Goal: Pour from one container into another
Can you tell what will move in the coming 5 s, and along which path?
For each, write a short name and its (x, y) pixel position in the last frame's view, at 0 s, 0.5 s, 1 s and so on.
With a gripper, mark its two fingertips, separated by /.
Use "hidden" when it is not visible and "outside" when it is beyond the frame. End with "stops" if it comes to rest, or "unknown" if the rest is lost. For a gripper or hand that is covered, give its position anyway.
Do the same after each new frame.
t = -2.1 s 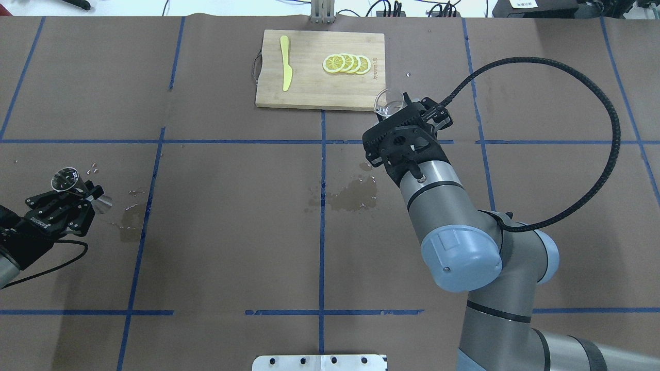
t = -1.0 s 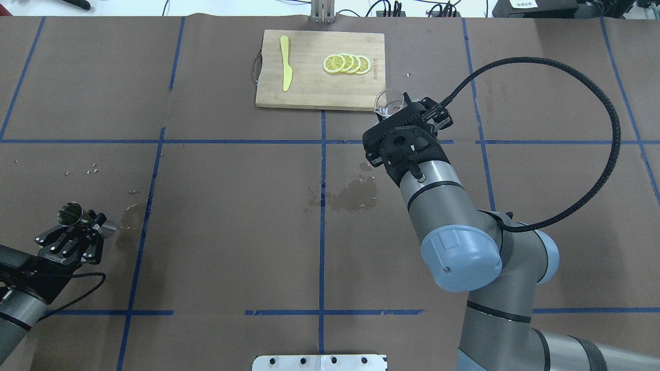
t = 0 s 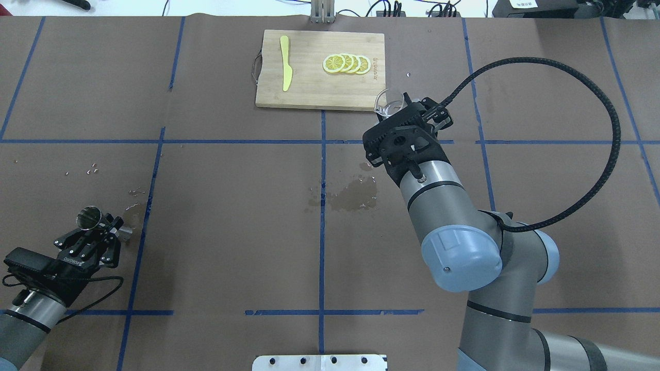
steel jigger: (105, 225) (109, 227) (110, 228) (112, 229) (115, 229) stops
robot's left gripper: (113, 216)/(121, 218) (117, 218)/(125, 221) (118, 220)/(126, 222) (120, 220)/(128, 222) (122, 220)/(130, 223) (125, 221)/(133, 223) (124, 219)/(136, 224) (109, 218)/(141, 230) (99, 213)/(135, 226) (86, 206)/(122, 220) (81, 186)/(117, 203)

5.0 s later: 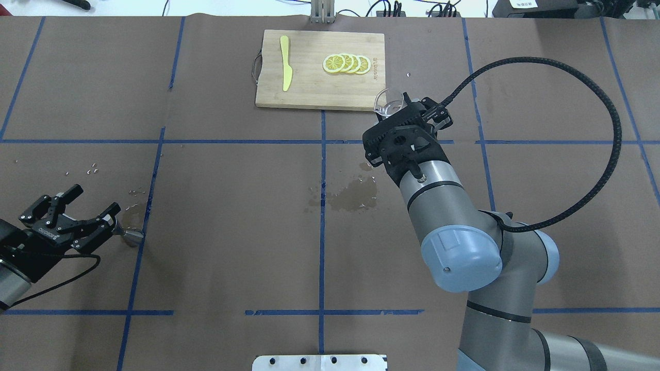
small clear glass cup: (390, 105) (390, 105) (390, 105) (390, 105) (390, 105) (395, 107) (401, 110) (416, 124) (446, 159) (471, 182) (483, 189)
robot's left gripper: (82, 187)/(117, 204) (59, 144)/(93, 170) (12, 115)/(44, 149) outside outside outside outside outside stops
robot's right gripper: (381, 111)/(404, 97) (380, 111)/(404, 97) (381, 111)/(404, 97) (382, 112)/(405, 98) (382, 112)/(405, 98) (381, 111)/(404, 97) (387, 113)/(411, 99) (418, 134)/(442, 124) (437, 162)/(461, 155) (455, 181)/(478, 177) (467, 185)/(490, 182)

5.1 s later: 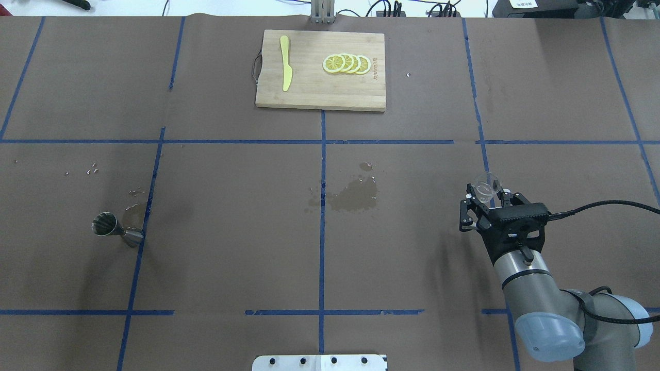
small clear glass cup: (486, 191) (490, 197) (494, 204) (499, 211) (502, 213) stops
robot's right gripper: (470, 186)/(493, 183) (477, 195)/(499, 193) (482, 204)/(503, 201) (483, 208)/(503, 205) (477, 210)/(507, 206) (474, 213)/(512, 208) (476, 209)/(515, 203) (479, 198)/(520, 192) (480, 182)/(520, 175) (497, 160)/(535, 154) (547, 145)/(584, 136)

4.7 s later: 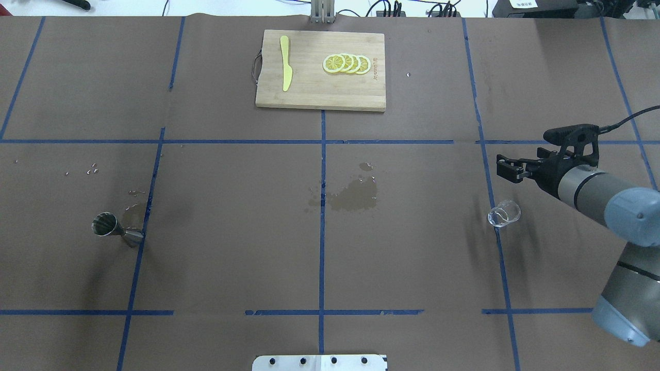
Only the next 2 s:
robot's right gripper: (512, 153)/(549, 147) (584, 139)/(621, 129) outside outside outside

